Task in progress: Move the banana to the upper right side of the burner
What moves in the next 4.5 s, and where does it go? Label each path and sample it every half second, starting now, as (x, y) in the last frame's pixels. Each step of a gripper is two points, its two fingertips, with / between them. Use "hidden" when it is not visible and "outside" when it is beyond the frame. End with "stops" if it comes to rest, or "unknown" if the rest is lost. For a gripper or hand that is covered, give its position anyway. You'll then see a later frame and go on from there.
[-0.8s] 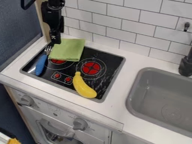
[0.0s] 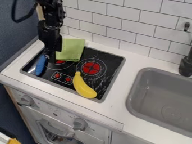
yellow toy banana: (83, 87) (83, 87) (83, 87) (83, 87) (82, 83) (80, 78) (92, 61) (104, 56) (106, 60) (106, 62)
black robot gripper: (50, 63)/(54, 61) (45, 71)/(61, 61) (58, 88)/(75, 75) (72, 97)/(89, 84) (75, 92)/(88, 80) (75, 86)/(85, 75) (87, 69)/(96, 58) (100, 64)/(108, 53) (102, 67)/(110, 57) (102, 69)/(110, 59)

